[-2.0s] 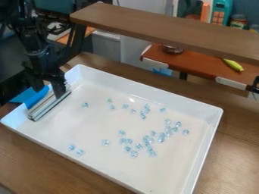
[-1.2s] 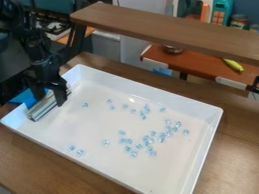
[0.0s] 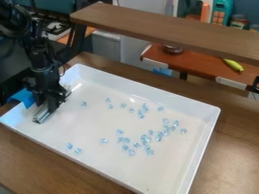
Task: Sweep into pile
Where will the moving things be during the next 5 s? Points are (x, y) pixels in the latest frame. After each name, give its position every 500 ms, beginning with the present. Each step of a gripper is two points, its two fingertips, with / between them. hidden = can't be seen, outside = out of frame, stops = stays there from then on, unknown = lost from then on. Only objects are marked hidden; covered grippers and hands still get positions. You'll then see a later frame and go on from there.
silver metal bar: (51, 105) (64, 110) (72, 118) (79, 127) (89, 129) (101, 123) (113, 117) (116, 108) (82, 85) (81, 91) (89, 101)
blue glass beads: (137, 130) (137, 130) (138, 130) (139, 130) (140, 131) (142, 132) (144, 134) stops
black robot gripper: (41, 107)/(52, 112) (54, 111)/(65, 117) (63, 120)/(74, 125) (72, 129)/(83, 134) (81, 132)/(93, 136) (92, 125)/(105, 130) (104, 119)/(116, 123) (106, 109)/(119, 113) (73, 86)/(84, 92) (72, 93)/(83, 99) (81, 103)/(91, 109)

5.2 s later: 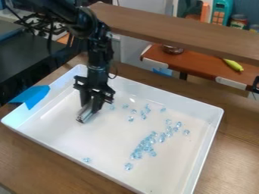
silver metal bar: (93, 104) (110, 113) (129, 122) (150, 133) (152, 121) (123, 101) (87, 99) (71, 122) (73, 130) (85, 137) (102, 147)
blue glass beads: (146, 135) (147, 136) (150, 137) (158, 142) (165, 143) (166, 143) stops
black robot gripper: (84, 107)/(95, 113) (103, 115)/(114, 121) (122, 124)/(133, 129) (144, 134)/(157, 140) (145, 121)/(157, 127) (113, 104)/(125, 109) (75, 104)/(86, 109) (58, 125)/(70, 131) (61, 133)/(72, 140) (74, 141)/(85, 147) (91, 150)/(104, 156)

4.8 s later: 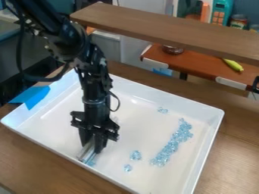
silver metal bar: (96, 143) (115, 153) (135, 157) (136, 135) (125, 103) (118, 81) (123, 100) (134, 111) (146, 121) (132, 119) (100, 108)
blue glass beads: (166, 144) (166, 146) (168, 146) (172, 143) (174, 143) (176, 143) stops
black robot gripper: (85, 147)/(98, 153) (105, 157)/(119, 162) (127, 161)/(142, 165) (128, 140)/(143, 142) (117, 108)/(131, 110) (109, 86)/(122, 87) (115, 101)/(127, 106) (126, 112)/(137, 118) (138, 121)/(150, 127) (124, 120)/(135, 126) (91, 110)/(102, 116)

